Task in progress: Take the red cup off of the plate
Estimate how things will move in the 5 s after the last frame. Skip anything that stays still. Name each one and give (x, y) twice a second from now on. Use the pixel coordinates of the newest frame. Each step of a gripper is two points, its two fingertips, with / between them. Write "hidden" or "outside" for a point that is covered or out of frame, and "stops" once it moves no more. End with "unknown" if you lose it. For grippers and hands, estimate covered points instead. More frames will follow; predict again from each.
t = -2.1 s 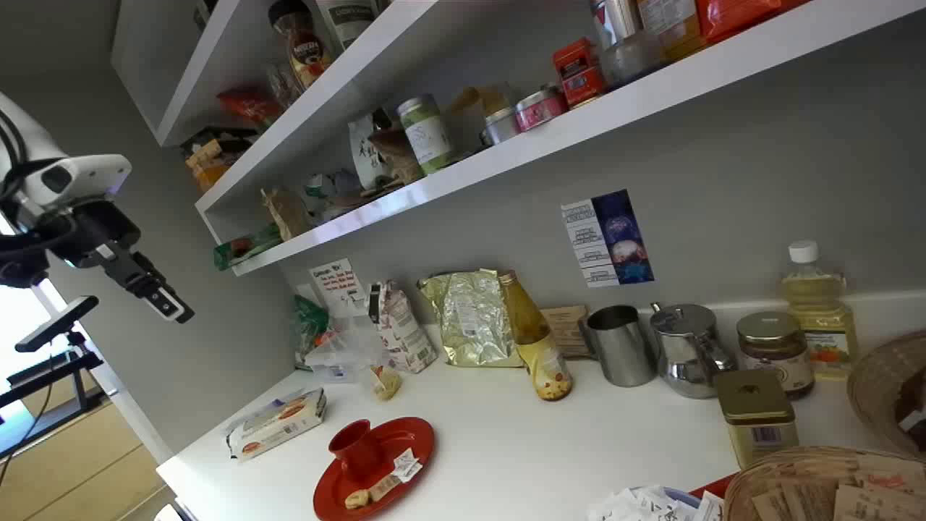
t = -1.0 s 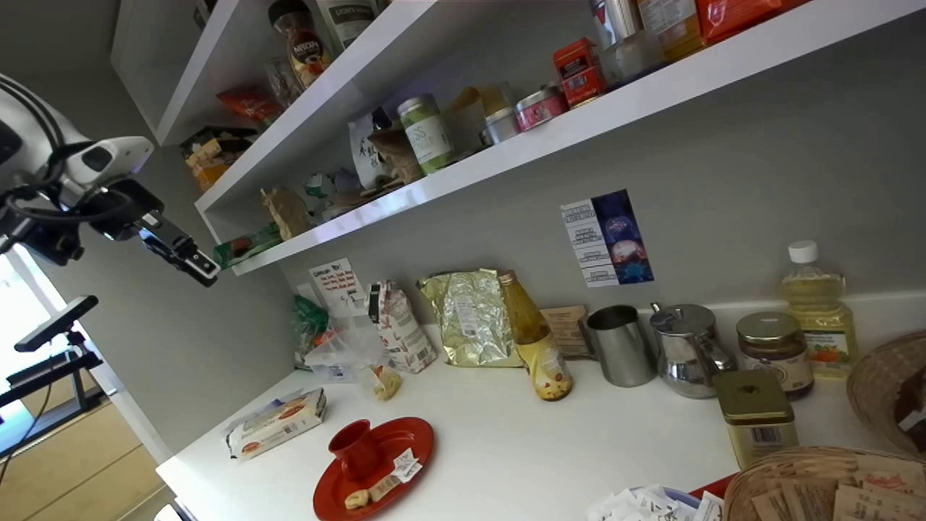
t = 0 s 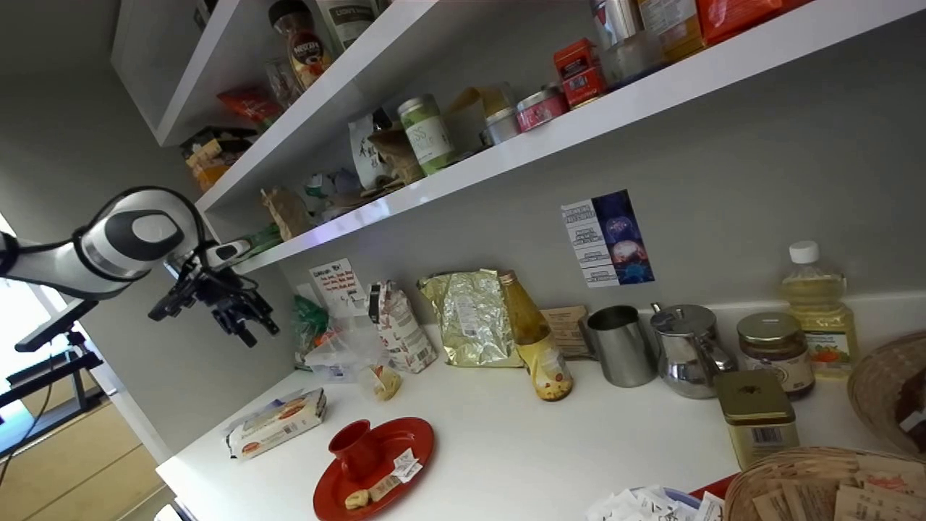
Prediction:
gripper: (278, 336)/(256, 345) (305, 391)/(284, 400) (324, 396)/(305, 405) (332, 403)/(313, 410) (325, 423)/(305, 429) (334, 430)/(314, 435) (348, 428)/(330, 434) (351, 435)/(333, 440) (350, 443)/(333, 447) (346, 451)/(339, 453) (346, 438)/(345, 439)

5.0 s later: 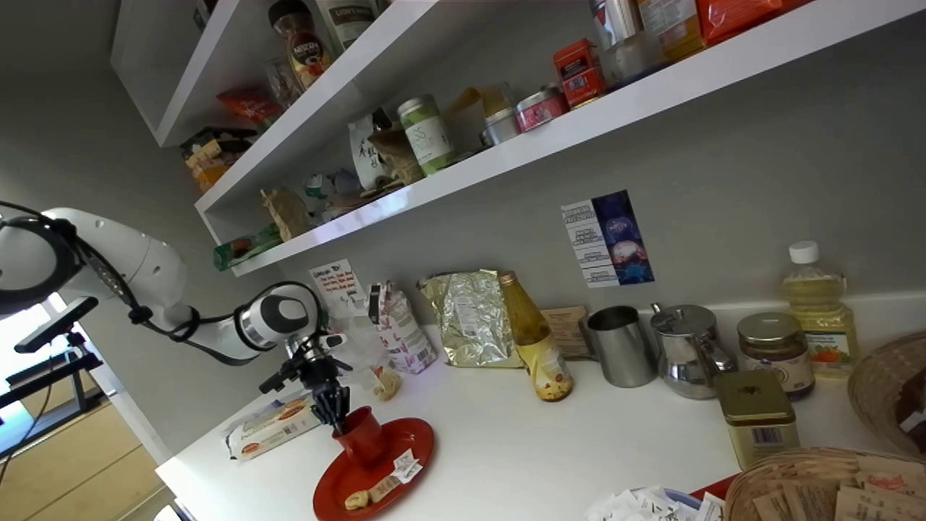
red cup: (360, 436) (346, 341) (316, 301) (289, 313) (285, 356) (293, 391) (310, 413) (320, 426) (322, 428) (321, 434) (319, 439)
gripper: (346, 438)/(345, 439) (337, 343)/(335, 345) (302, 301)/(300, 303) (275, 314)/(274, 315) (272, 365)/(271, 367) (282, 396)/(280, 397) (298, 424)/(295, 425) (309, 428)/(307, 430) (310, 430)/(308, 431) (308, 435)/(306, 437) (305, 440)/(303, 441)

